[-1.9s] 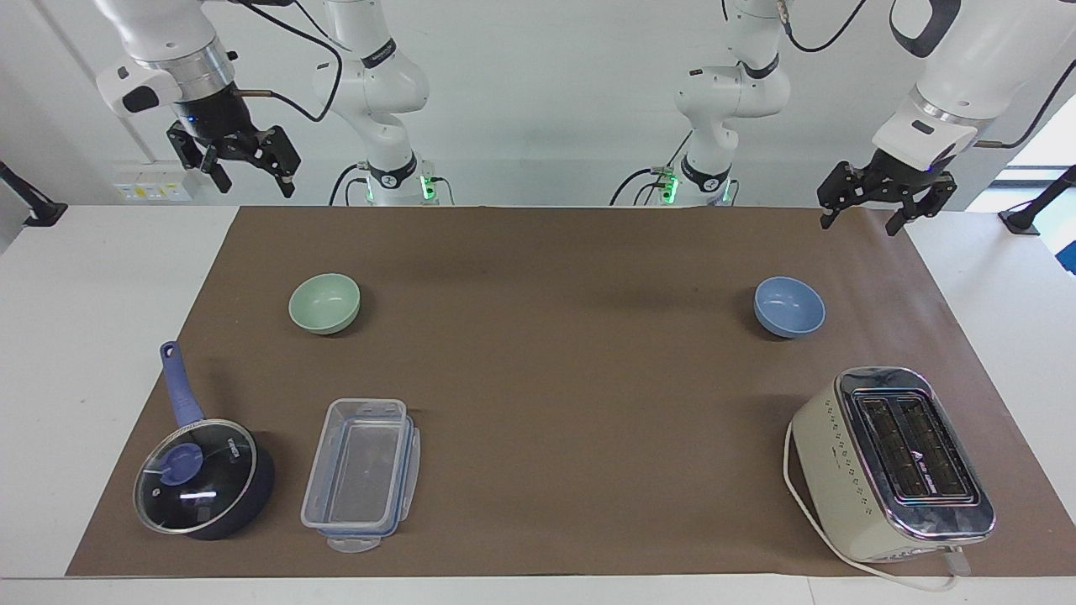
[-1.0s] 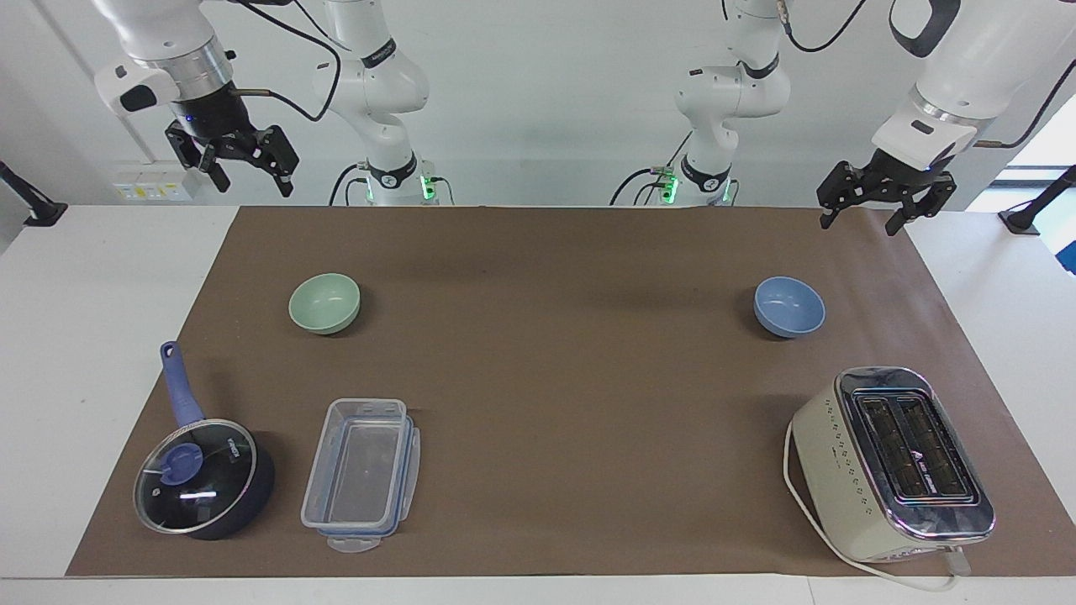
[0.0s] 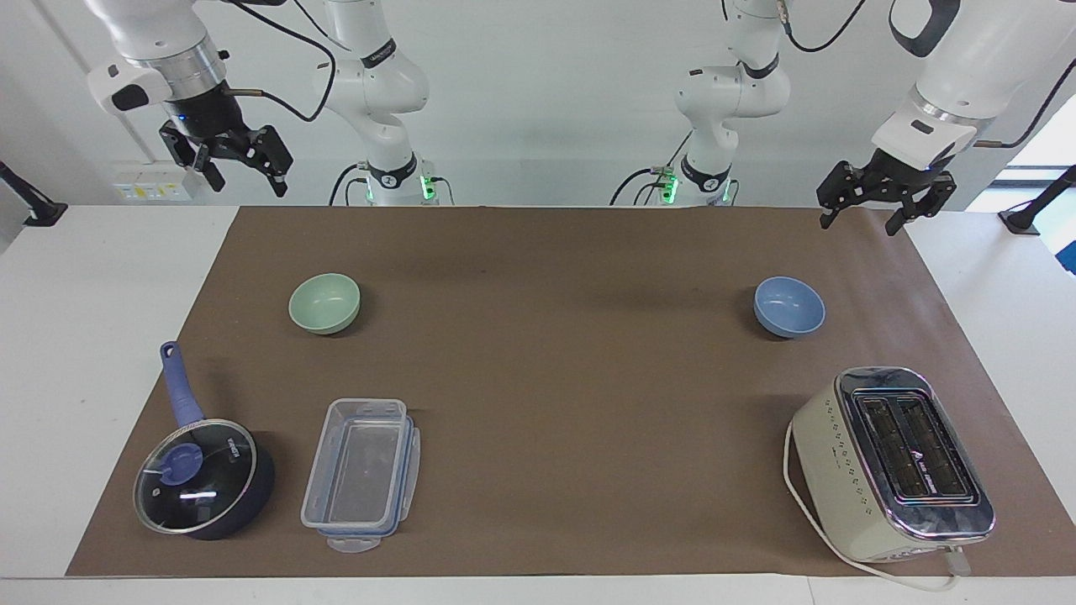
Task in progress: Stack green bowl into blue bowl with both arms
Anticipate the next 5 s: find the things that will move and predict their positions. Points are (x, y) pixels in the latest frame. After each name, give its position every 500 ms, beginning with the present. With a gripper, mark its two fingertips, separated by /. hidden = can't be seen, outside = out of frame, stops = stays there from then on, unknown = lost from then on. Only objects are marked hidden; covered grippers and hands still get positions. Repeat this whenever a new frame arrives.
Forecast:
robot's left gripper: (829, 224)/(890, 230) (829, 224)/(890, 230) (828, 224)/(889, 230) (827, 224)/(888, 230) (827, 224)/(888, 230) (827, 226)/(888, 231) (827, 252)/(883, 256) (831, 270)/(882, 273) (819, 276)/(867, 281) (819, 277)/(864, 283) (819, 301)/(860, 308)

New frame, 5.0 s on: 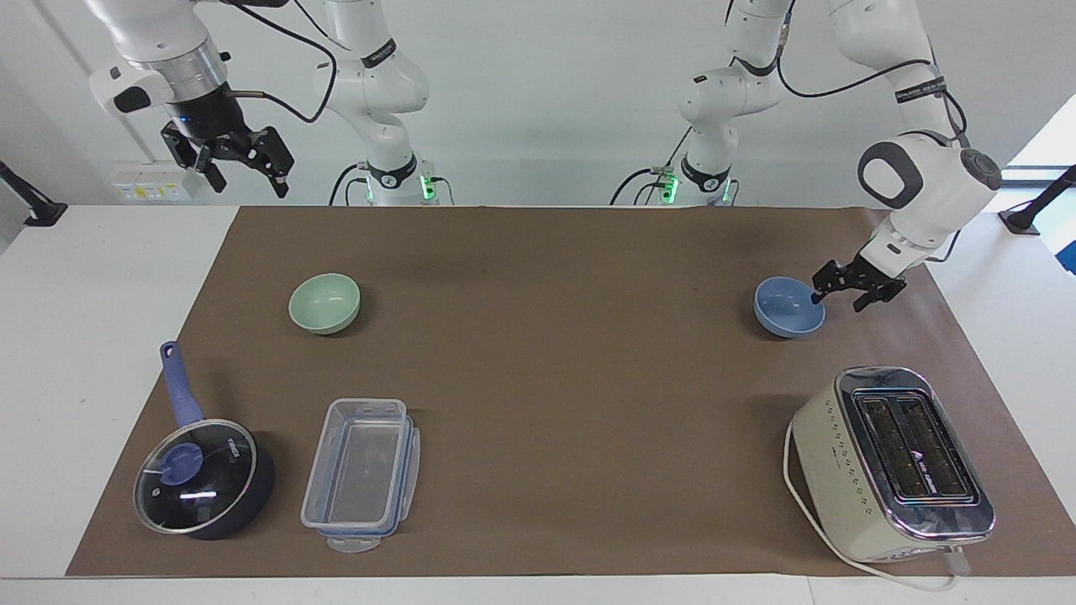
blue bowl: (788, 308) (788, 307) (785, 304) (758, 294) (665, 285) (570, 282) (540, 284) (541, 290) stops
robot's left gripper: (818, 302)/(858, 309) (805, 310)/(833, 314) (813, 311)/(815, 311) (796, 305)/(798, 306) (694, 296)/(696, 296) (595, 289)/(597, 289) (566, 289)/(568, 289) (569, 297)/(572, 297) (559, 294)/(591, 297) (621, 273)/(666, 281) (720, 251)/(773, 260)
robot's right gripper: (223, 188)/(282, 193) (223, 188)/(282, 194) (222, 188)/(279, 194) (220, 189)/(278, 195) (217, 189)/(274, 196) (212, 190)/(267, 198) (210, 191)/(265, 199) (214, 197)/(268, 204) (222, 222)/(275, 227) (241, 250)/(290, 253) (246, 287)/(292, 287)

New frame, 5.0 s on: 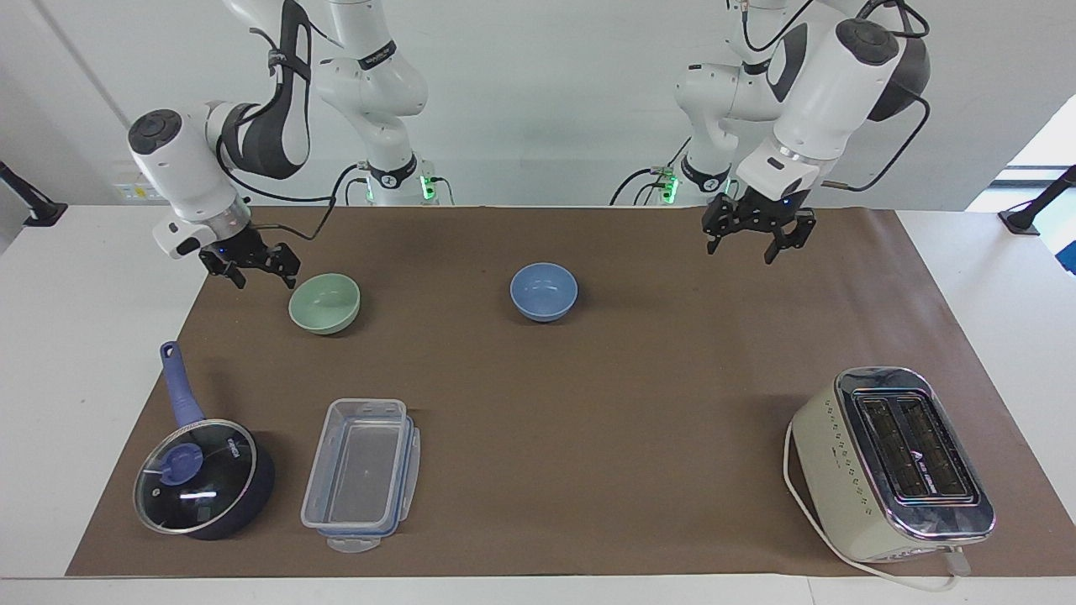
green bowl: (325, 304) (325, 304) (325, 304) (324, 303) (315, 291) (315, 263) (377, 252) (468, 259) (531, 267) (544, 270) (546, 275)
robot's left gripper: (715, 251)/(768, 260) (785, 253)/(843, 259) (808, 249)/(868, 256) (815, 248)/(875, 256) (816, 247)/(876, 255) (814, 244)/(875, 252) stops
robot's right gripper: (244, 285)/(291, 285) (259, 301)/(304, 300) (267, 308)/(311, 306) (289, 309)/(302, 308) (279, 302)/(281, 301) (275, 268)/(278, 267) (341, 260)/(344, 259) (429, 260)/(432, 260) (496, 270)/(499, 270) (510, 273)/(512, 273) (512, 279)/(514, 279)

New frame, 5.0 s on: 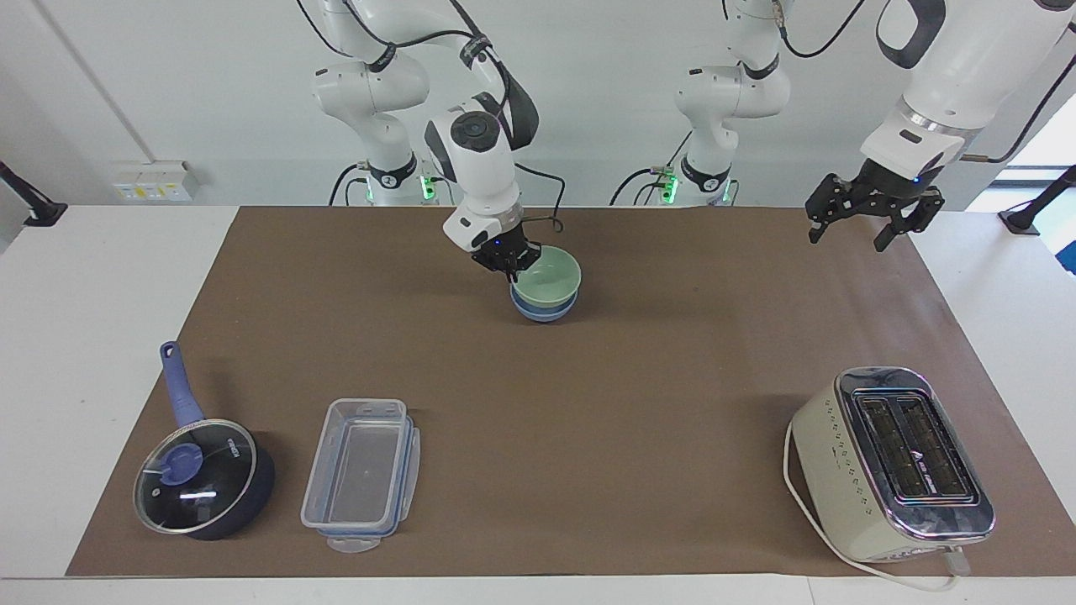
robot's right gripper: (512, 280)/(514, 280) (515, 279)/(517, 279) (515, 279)/(517, 279) (514, 280)/(517, 280) (513, 281)/(517, 281) (511, 281)/(519, 281) (506, 282)/(526, 282) (473, 294)/(519, 293) (429, 297)/(479, 300) (407, 269)/(460, 274) (370, 241)/(424, 249)

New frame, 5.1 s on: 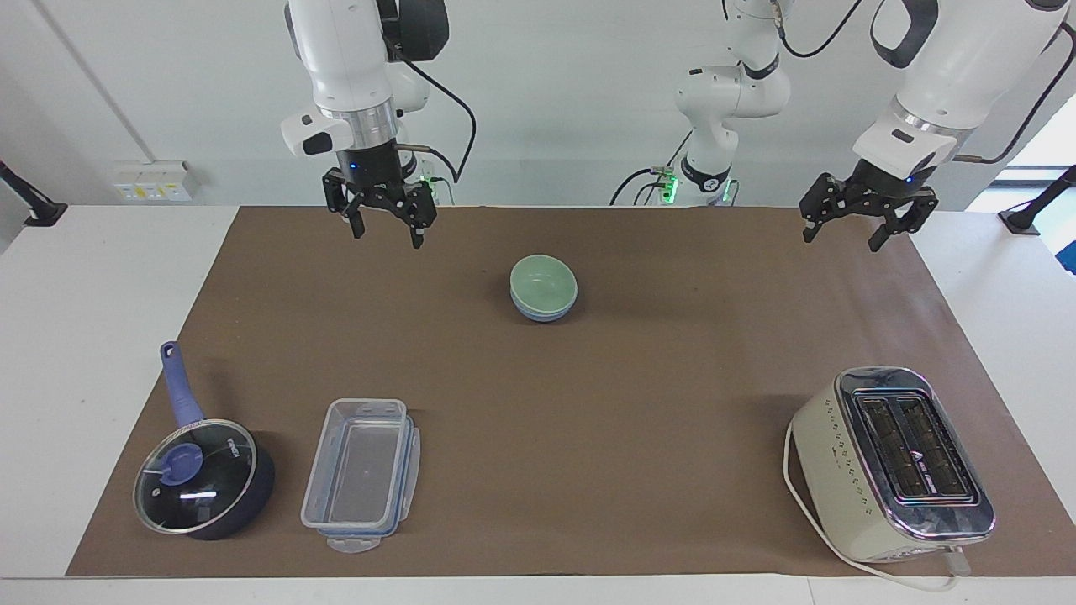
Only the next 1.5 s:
robot's right gripper: (362, 235)/(416, 245) (298, 195)/(351, 211) (224, 185)/(280, 196) (234, 189)/(291, 198)

